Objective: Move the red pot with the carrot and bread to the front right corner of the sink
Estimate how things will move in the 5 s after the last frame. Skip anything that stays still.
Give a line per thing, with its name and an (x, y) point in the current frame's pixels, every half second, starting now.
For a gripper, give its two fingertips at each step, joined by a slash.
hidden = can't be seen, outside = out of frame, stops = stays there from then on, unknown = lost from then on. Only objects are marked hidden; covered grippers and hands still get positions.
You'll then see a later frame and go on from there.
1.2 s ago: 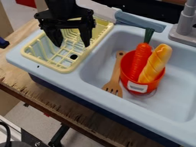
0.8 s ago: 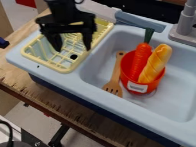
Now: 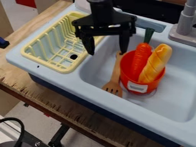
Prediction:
red pot: (142, 73) (142, 73) (142, 73) (142, 73) (142, 73) (139, 78) (143, 77) (147, 75) (156, 81) (166, 93) (170, 97)
toy carrot: (141, 57) (141, 57) (141, 57) (141, 57) (141, 57) (141, 61) (144, 60) (147, 57) (154, 61) (162, 71) (164, 76)
toy bread loaf: (155, 64) (155, 64) (155, 64) (155, 64) (155, 64) (153, 69) (156, 68) (159, 66) (167, 71) (176, 82) (179, 86)
black robot gripper: (92, 55)/(123, 53) (98, 64)/(129, 61) (101, 73)/(131, 70) (101, 77)/(131, 74) (100, 81)/(129, 78) (110, 82)/(124, 80) (117, 79)/(125, 78) (120, 78)/(127, 77) (128, 83)/(135, 82) (138, 94)/(145, 93) (141, 99)/(152, 98)

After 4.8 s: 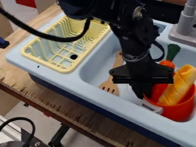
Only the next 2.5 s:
toy bread loaf: (178, 86) (179, 86) (181, 86) stops
black robot gripper: (141, 99)/(149, 98) (140, 100)/(157, 99) (139, 101)/(166, 100) (134, 98)/(169, 96) (112, 76)/(146, 75) (91, 55)/(124, 53)

